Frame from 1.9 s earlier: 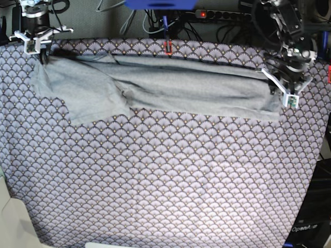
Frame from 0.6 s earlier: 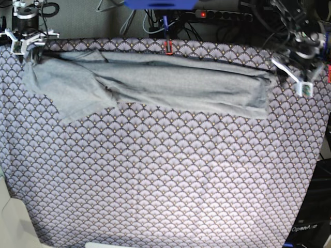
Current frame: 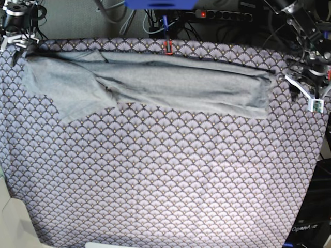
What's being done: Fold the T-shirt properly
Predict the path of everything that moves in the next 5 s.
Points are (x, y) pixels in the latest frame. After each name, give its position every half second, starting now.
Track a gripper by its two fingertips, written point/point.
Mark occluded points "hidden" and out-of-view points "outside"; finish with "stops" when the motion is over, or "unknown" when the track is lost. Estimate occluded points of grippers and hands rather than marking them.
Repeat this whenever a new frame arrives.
robot's left gripper: (308, 102)/(293, 101) (307, 93)/(292, 93) (307, 89)/(292, 89) (311, 93)/(295, 93) stops
robot's right gripper: (14, 66)/outside (43, 97)/(23, 97) (71, 120)/(51, 125) (73, 124)/(55, 128) (78, 116)/(61, 119) (69, 116)/(68, 117) (71, 107)/(70, 107) (66, 87)/(64, 87) (44, 81)/(43, 81) (45, 69)/(44, 70) (41, 71)/(40, 72)

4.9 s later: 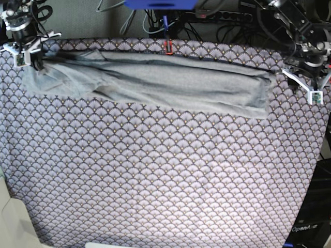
grey T-shirt: (147, 82) (147, 82) (147, 82) (147, 82) (147, 82) (147, 82) (147, 82) (147, 82) (147, 82) (147, 82) (137, 81)
robot's left gripper: (310, 93)/(295, 93) (310, 93)/(295, 93) (310, 93)/(294, 93) (319, 91)/(300, 93) (307, 97)/(289, 99) (305, 91)/(286, 93) (292, 102)/(272, 102) (276, 99)/(257, 99) (269, 100)/(250, 100) (258, 97)/(256, 97) (221, 106)/(218, 105)
robot's right gripper: (42, 68)/(40, 68) (38, 72)/(36, 72) (45, 67)/(30, 70) (24, 78)/(9, 79) (26, 82)/(12, 82) (32, 81)/(17, 82) (32, 84)/(17, 85) (31, 84)/(17, 85) (32, 85)/(17, 85) (32, 85)/(17, 85) (37, 85)/(22, 87)

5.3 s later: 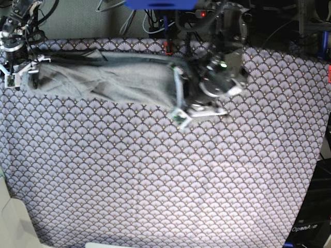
grey T-shirt: (124, 80) (117, 79) (110, 79) stops
robot's left gripper: (183, 103)/(181, 101) (137, 82)/(136, 79) (123, 92)/(120, 90) (114, 90)/(111, 88) (111, 83)/(107, 81) (112, 104)/(92, 94) (171, 106)/(163, 104) (178, 99)/(178, 99) stops
robot's right gripper: (37, 88)/(22, 89) (37, 88)/(22, 89) (37, 88)/(22, 89) (37, 88)/(22, 89) (37, 88)/(22, 89) (36, 88)/(21, 90) (26, 96)/(10, 97) (20, 79)/(4, 79) (28, 82)/(13, 82) (32, 75)/(19, 73) (46, 75)/(33, 74)

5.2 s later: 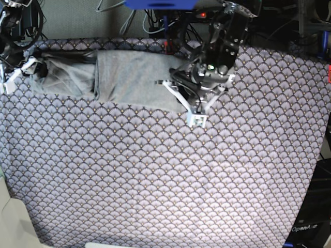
grey T-shirt: (111, 79) (112, 79) (119, 82) (129, 82) (138, 85) (144, 85) (148, 84) stops
robot's left gripper: (178, 100)/(178, 100) (202, 122)/(201, 122) (217, 112)/(217, 112) (252, 104)/(252, 104) (254, 101)/(254, 101) (254, 101)/(254, 101) (257, 99)/(257, 99) (259, 97)/(259, 97) (259, 96)/(259, 96) (269, 102)/(268, 102) (220, 143)/(220, 143)
robot's right gripper: (46, 75)/(33, 74) (34, 81)/(33, 81) (56, 88)/(55, 88) (92, 88)/(91, 89) (119, 110)/(117, 111) (147, 105)/(145, 106) (176, 94)/(174, 95) (191, 83)/(181, 94) (186, 84)/(177, 99) (150, 104)/(144, 114) (118, 106)/(117, 107)

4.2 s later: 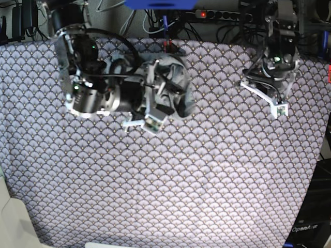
grey T-shirt: (149, 85) (149, 85) (149, 85) (149, 85) (149, 85) (149, 85) (149, 85) (151, 84) (149, 88) (141, 94) (138, 93)
robot's left gripper: (259, 96)/(259, 97) (260, 122)/(260, 122) (172, 140)/(172, 140) (162, 112)/(162, 112) (191, 97)/(191, 97) (189, 104)/(189, 103) (174, 68)/(174, 68) (174, 59)/(174, 59) (166, 67)/(166, 67) (203, 120)/(203, 120) (196, 89)/(196, 88)
robot's right gripper: (181, 92)/(172, 109) (130, 114)/(129, 115) (119, 104)/(118, 105) (119, 102)/(119, 102) (119, 102)/(118, 103) (118, 104)/(117, 105) (103, 125)/(103, 126) (118, 113)/(118, 114) (128, 89)/(128, 90) (119, 77)/(119, 78) (95, 99)/(94, 100)

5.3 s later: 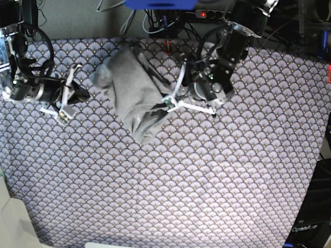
robot's left gripper: (186, 85)/(186, 85) (163, 94)/(163, 94) (165, 140)/(165, 140) (214, 114)/(214, 113) (268, 121)/(268, 121) (260, 117)/(260, 117) (179, 128)/(179, 128) (179, 119)/(179, 119) (158, 121)/(158, 121) (149, 121)/(148, 121) (148, 121)/(148, 121)
robot's right gripper: (89, 97)/(88, 97) (104, 78)/(104, 79) (112, 69)/(111, 69) (76, 95)/(76, 95) (112, 100)/(112, 101) (146, 88)/(146, 89) (158, 81)/(158, 82) (154, 84)/(153, 85) (154, 85)/(153, 85) (150, 80)/(150, 81) (148, 69)/(147, 70)

